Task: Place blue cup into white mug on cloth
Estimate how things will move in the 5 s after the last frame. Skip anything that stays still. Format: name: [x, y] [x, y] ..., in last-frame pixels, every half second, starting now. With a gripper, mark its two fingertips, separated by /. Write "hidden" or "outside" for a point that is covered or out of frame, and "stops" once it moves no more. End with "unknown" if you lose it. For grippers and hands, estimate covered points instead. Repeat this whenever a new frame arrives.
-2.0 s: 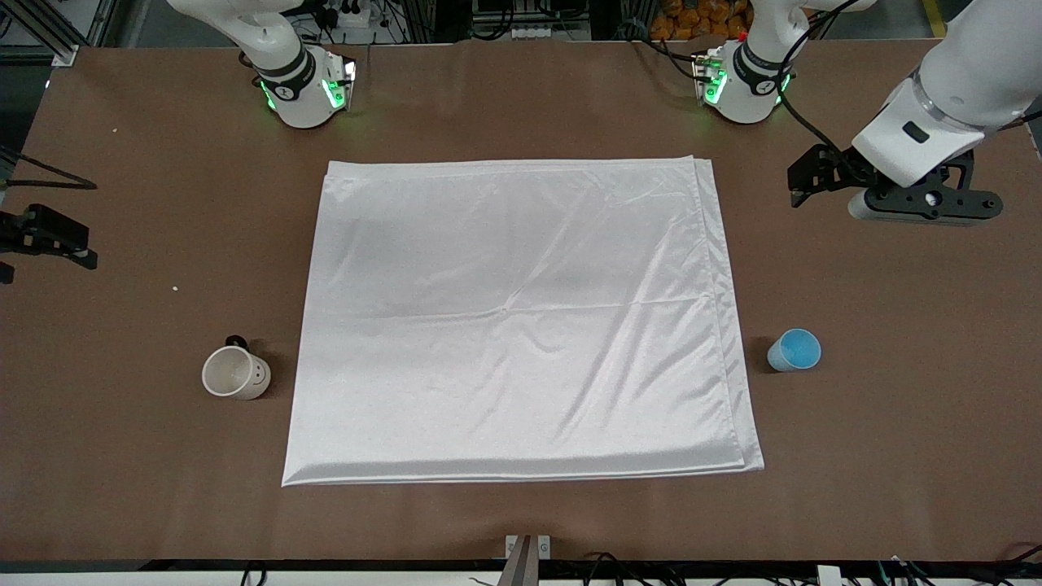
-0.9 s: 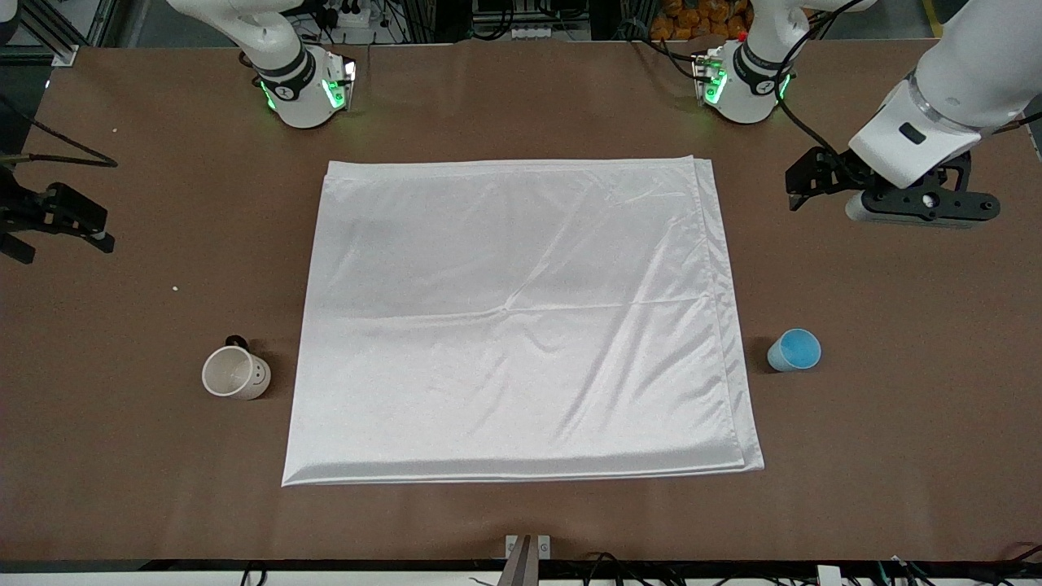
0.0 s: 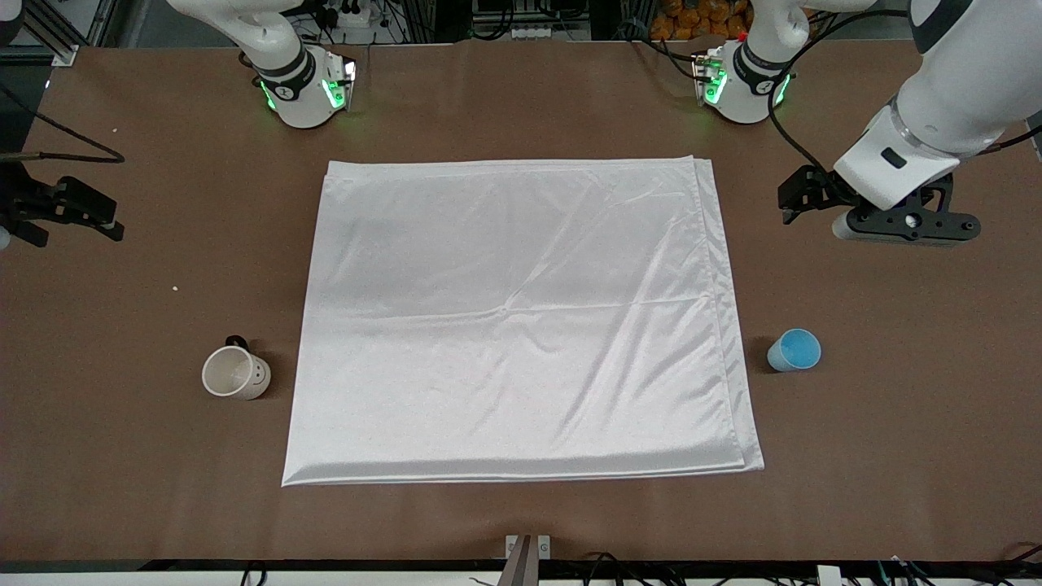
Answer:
white mug: [236, 371] [236, 371] [236, 371] [236, 371] [236, 371] [236, 371] [243, 378] [274, 387] [397, 368] [506, 322] [543, 310]
robot's left gripper: [787, 220]/[854, 224] [769, 255]/[832, 259] [763, 289]/[822, 293] [761, 318]/[815, 320] [751, 336]/[802, 338] [749, 352]/[796, 354] [745, 356]/[792, 358] [751, 358]/[796, 360] [748, 357]/[792, 359] [751, 358]/[786, 360] [768, 361]/[770, 361]
robot's right gripper: [49, 239]/[119, 234] [104, 249]/[164, 244] [165, 294]/[216, 290] [200, 323]/[247, 319] [217, 334]/[261, 331] [226, 342]/[255, 341] [235, 347]/[244, 346] [268, 357]/[278, 356] [393, 333]/[403, 333] [501, 290]/[511, 289] [542, 281]/[550, 280]

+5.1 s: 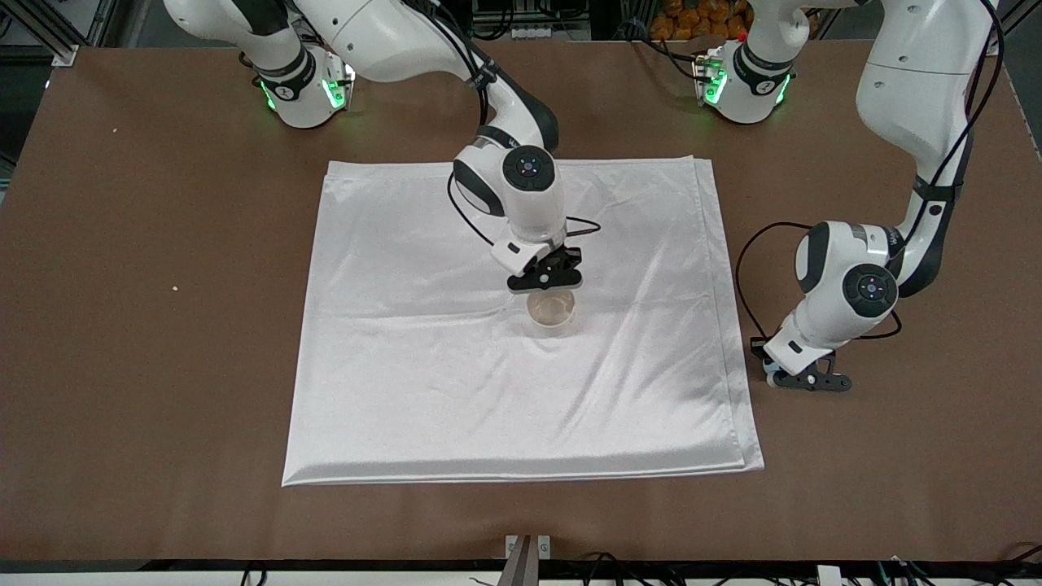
blue cup: [788, 358] [788, 359] [778, 354] [729, 326] [681, 297] [614, 270] [576, 267] [563, 283] [563, 293] [563, 301] [563, 303]
robot's left gripper: [768, 361]/[770, 361] [768, 361]/[770, 361] [772, 359]/[774, 359] [756, 338]/[758, 339] [674, 293]/[677, 294] [590, 265]/[592, 266] [557, 265]/[559, 265] [544, 281]/[546, 282] [544, 290]/[546, 291] stops
robot's right gripper: [543, 280]/[552, 280] [551, 280]/[564, 278] [516, 277]/[564, 274] [387, 233]/[448, 235] [200, 233]/[267, 229] [83, 253]/[151, 249] [71, 250]/[139, 245] [53, 251]/[121, 243] [54, 251]/[123, 243] [57, 246]/[125, 237] [64, 245]/[133, 234]

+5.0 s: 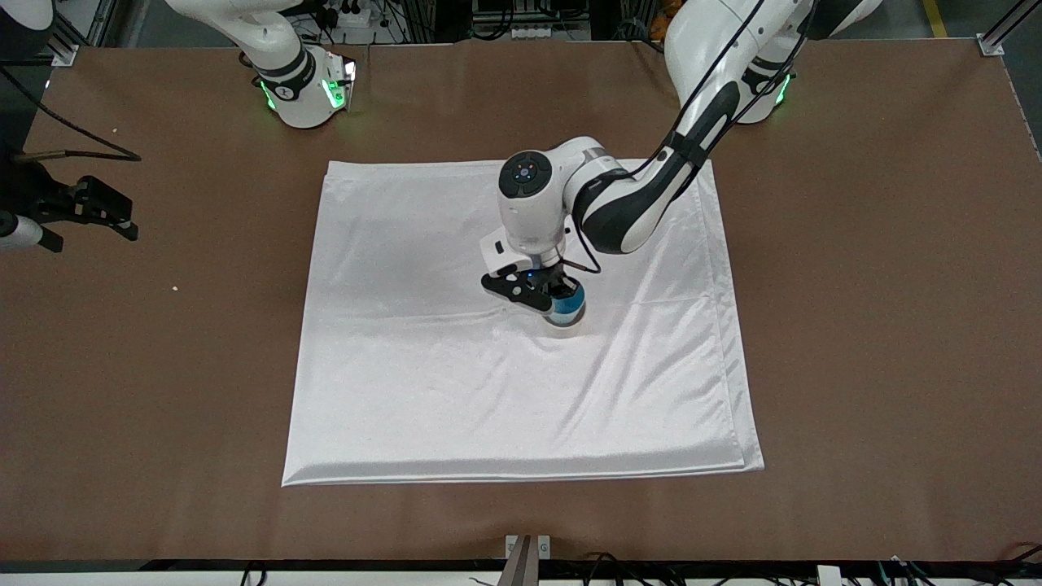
robot's left gripper: [545, 297]/[548, 298] [534, 293]/[558, 302] [522, 291]/[566, 307] [562, 265]/[618, 276] [660, 230]/[725, 234] [755, 197]/[818, 194] [757, 177]/[820, 174] [762, 181]/[825, 181] [758, 182]/[821, 186] [776, 193]/[841, 196] [778, 201]/[844, 204]
robot's right gripper: [64, 245]/[133, 234] [64, 242]/[133, 232] [59, 239]/[129, 229] [69, 230]/[136, 228] [65, 229]/[133, 228] [50, 229]/[118, 225] [54, 226]/[121, 222] [68, 220]/[134, 215] [66, 221]/[133, 216] [63, 225]/[130, 220] [60, 230]/[127, 226]

